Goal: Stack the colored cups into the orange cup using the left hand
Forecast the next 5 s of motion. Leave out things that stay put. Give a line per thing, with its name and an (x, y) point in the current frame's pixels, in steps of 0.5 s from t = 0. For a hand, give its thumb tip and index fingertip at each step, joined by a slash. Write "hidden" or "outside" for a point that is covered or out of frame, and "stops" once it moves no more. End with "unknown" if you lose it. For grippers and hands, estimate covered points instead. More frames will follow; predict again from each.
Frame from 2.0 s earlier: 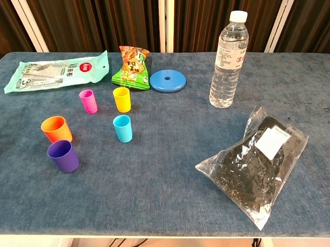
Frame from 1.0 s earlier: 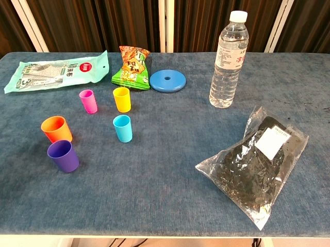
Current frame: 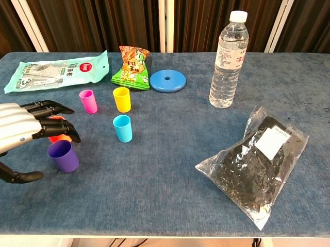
purple cup: (63, 156) (57, 157) (59, 152) (41, 109) (47, 116) (56, 130) stops
left robot hand: (42, 175)/(78, 141) (45, 166)/(67, 146) (48, 161)/(66, 139) (31, 116)/(45, 95) (34, 120)/(50, 97) (36, 124)/(57, 93) (77, 92)/(93, 63) (107, 97)/(118, 73) (110, 106)/(119, 86) (115, 105)/(119, 88) (118, 99)/(119, 82)

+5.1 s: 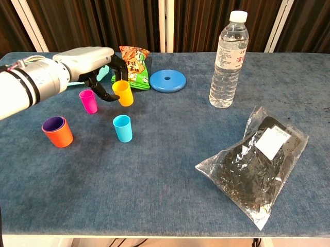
yellow cup: (123, 93) (76, 79) (36, 106) (44, 123) (54, 131) stops
light blue cup: (123, 129) (123, 129) (123, 129) (123, 129) (123, 129) (123, 129) (123, 129) (123, 129) (120, 124) (100, 105) (42, 112)
left robot hand: (118, 97)/(119, 81) (68, 85)/(68, 65) (29, 113)/(28, 94) (34, 125)/(38, 103) (59, 118)/(71, 93) (104, 124)/(115, 99) (120, 135)/(128, 111) (120, 137)/(124, 116) (122, 131)/(122, 112) (102, 113)/(101, 92) (44, 119)/(42, 99)

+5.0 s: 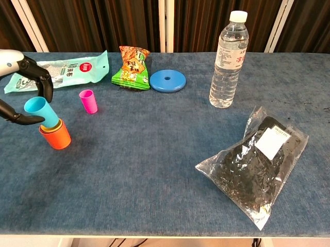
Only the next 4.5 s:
light blue cup: (42, 112) (45, 116) (47, 121) (54, 130) stops
pink cup: (89, 101) (89, 101) (89, 101) (89, 101) (89, 101) (89, 101) (89, 100) (72, 90) (54, 95) (43, 111)
left robot hand: (44, 119)/(42, 99) (47, 122)/(45, 103) (49, 122)/(50, 101) (61, 107)/(71, 80) (82, 105)/(88, 83) (84, 105)/(86, 89) (89, 102)/(85, 89) (72, 92)/(66, 78) (52, 96)/(47, 82) (41, 113)/(36, 98)

